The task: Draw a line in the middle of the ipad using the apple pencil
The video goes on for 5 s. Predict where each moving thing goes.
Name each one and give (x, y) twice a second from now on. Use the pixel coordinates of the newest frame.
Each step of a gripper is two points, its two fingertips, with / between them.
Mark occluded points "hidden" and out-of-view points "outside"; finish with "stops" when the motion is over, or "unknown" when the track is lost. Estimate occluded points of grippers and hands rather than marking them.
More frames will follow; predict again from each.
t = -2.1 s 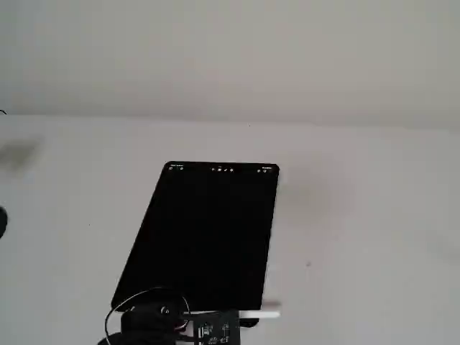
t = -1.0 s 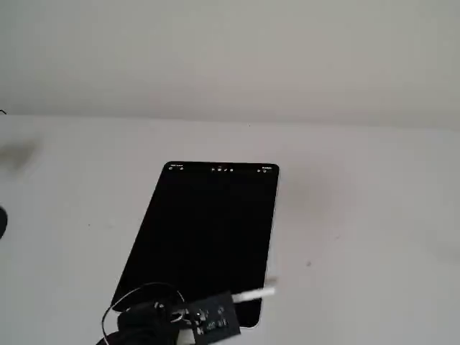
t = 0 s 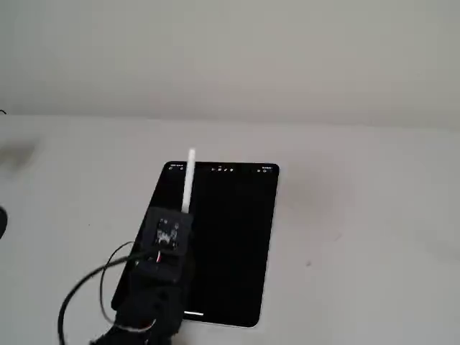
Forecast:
white Apple Pencil: (186, 200) (194, 187) (202, 173) (206, 166) (206, 167) (204, 172) (200, 184) (197, 194) (195, 205) stops
black robot gripper: (188, 234)/(177, 232) (199, 217)/(188, 217) (210, 200)/(199, 201) (216, 191)/(206, 192) (216, 192)/(206, 193) (215, 197)/(204, 199) (212, 208)/(201, 210) (209, 218)/(199, 221) (207, 229)/(196, 231) (207, 232)/(196, 235) (208, 233)/(197, 235)

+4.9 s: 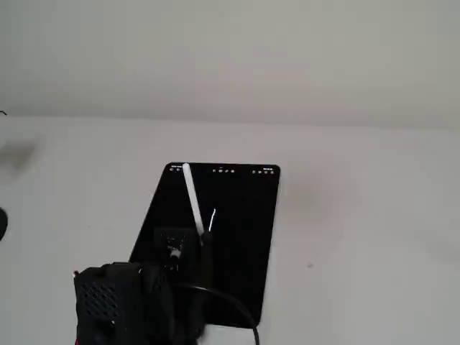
white Apple Pencil: (195, 208) (195, 208) (213, 186) (247, 191) (225, 252) (229, 279) (233, 306) (236, 328) stops
black robot gripper: (208, 234)/(197, 236) (207, 232)/(196, 234) (211, 221)/(201, 218) (203, 213)/(196, 198) (172, 262)/(166, 247) (177, 287)/(172, 272) (182, 311)/(178, 298) (185, 331)/(183, 318) stops

